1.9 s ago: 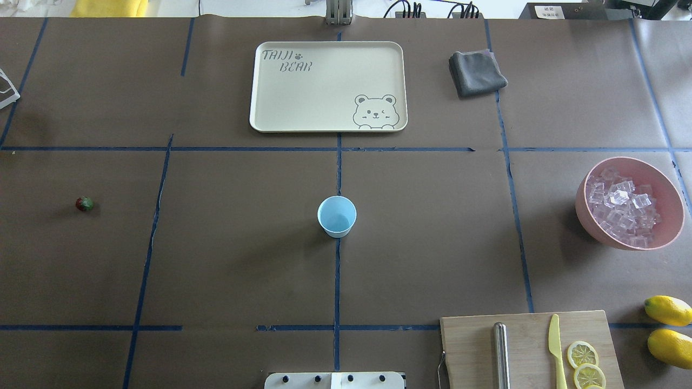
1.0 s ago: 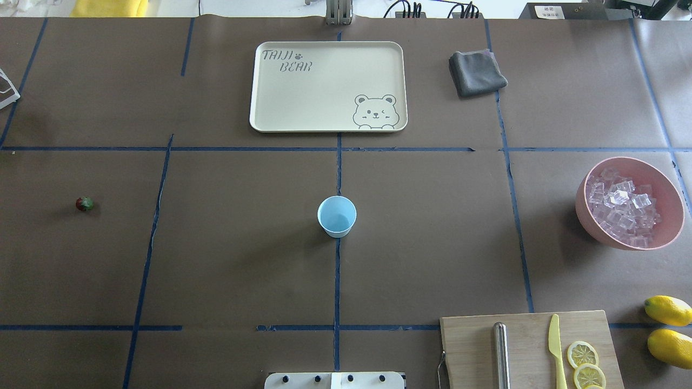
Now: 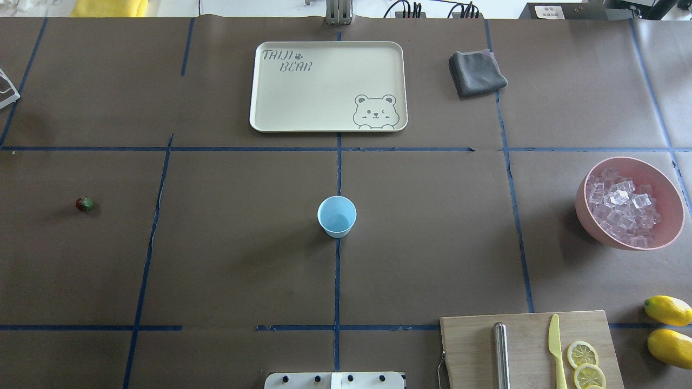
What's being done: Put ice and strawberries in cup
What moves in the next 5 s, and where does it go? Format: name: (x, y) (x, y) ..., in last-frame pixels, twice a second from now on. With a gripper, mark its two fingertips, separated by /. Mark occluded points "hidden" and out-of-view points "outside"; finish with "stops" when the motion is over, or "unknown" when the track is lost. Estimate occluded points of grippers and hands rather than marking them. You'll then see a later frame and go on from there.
right gripper: outside outside (667, 161)/(665, 156) (652, 187)/(650, 181) (639, 202)/(637, 197) (633, 207)/(631, 201) (633, 211)/(630, 204) (633, 211)/(631, 205) (634, 210)/(632, 205) (636, 208)/(633, 201) (646, 205)/(642, 199)

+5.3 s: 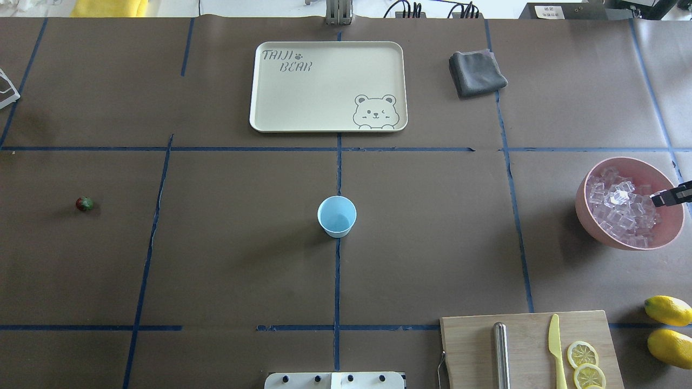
clear ice cube: (655, 199) (612, 185) (490, 201) (386, 221) (334, 226) (331, 219) (331, 217) (339, 220) stops
right gripper: (655, 204)/(652, 198) (610, 190)/(608, 183) (487, 204)/(484, 197) (383, 225)/(381, 218) (329, 231)/(328, 224) (325, 223)/(324, 215) (323, 218)/(323, 210) (321, 218)/(322, 208) (321, 216)/(322, 206) (368, 204)/(368, 194) (456, 195)/(456, 186)

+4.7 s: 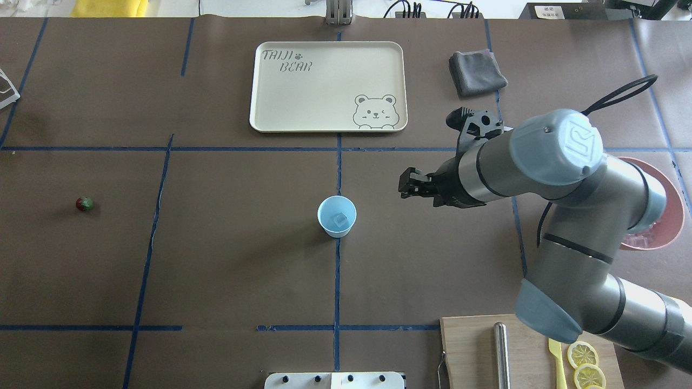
right gripper: (402, 197)/(401, 187) (503, 194)/(503, 185) (560, 193)/(559, 184) (591, 191)/(591, 183) (610, 191)/(609, 183) (608, 194)/(608, 185) (607, 197)/(606, 188) (606, 199)/(606, 191) (609, 200)/(609, 192) (612, 201)/(611, 193) (614, 203)/(613, 196)

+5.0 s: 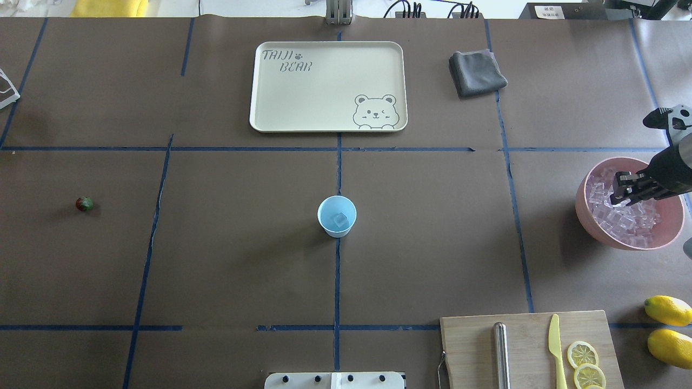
clear ice cube: (620, 201) (604, 196) (528, 172) (405, 197) (347, 205) (336, 208) (335, 215) (334, 221) stops
right gripper: (614, 203)/(613, 196) (599, 197)/(598, 189) (521, 173)/(521, 166) (399, 198)/(397, 190) (342, 205)/(339, 198) (330, 207)/(327, 199) (328, 210)/(326, 202) (326, 211)/(323, 202) (325, 211)/(322, 201) (346, 200)/(337, 192) (462, 185)/(458, 178)

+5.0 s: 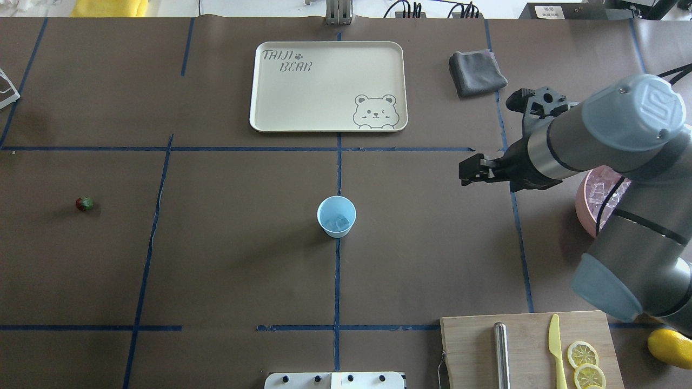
clear ice cube: (623, 188) (623, 188) (623, 188) (623, 188) (623, 188) (623, 188) (623, 188) (621, 190) (619, 188) (602, 172) (510, 171)
right gripper: (464, 185)/(461, 177) (578, 175)/(576, 167) (604, 176)/(601, 168) (606, 180)/(603, 172) (608, 188)/(604, 179) (613, 193)/(610, 184) (615, 196)/(613, 187) (619, 197)/(616, 190) (618, 195)/(614, 188) (601, 179)/(598, 172) (506, 176)/(504, 169)

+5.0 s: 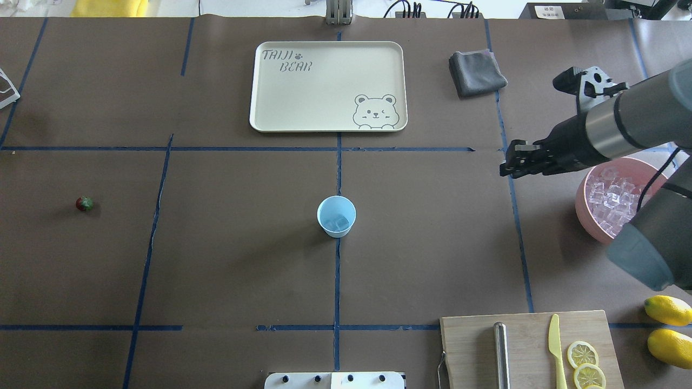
clear ice cube: (508, 171) hidden hidden hidden hidden (335, 221) stops
right gripper: (504, 176)/(502, 169) (383, 198)/(379, 192) (354, 204)/(350, 198) (336, 208)/(332, 201) (324, 211)/(321, 202) (323, 211)/(320, 200) (352, 201)/(347, 190) (428, 182)/(422, 172) (529, 166)/(526, 157) (568, 161)/(565, 151) (573, 160)/(570, 151)

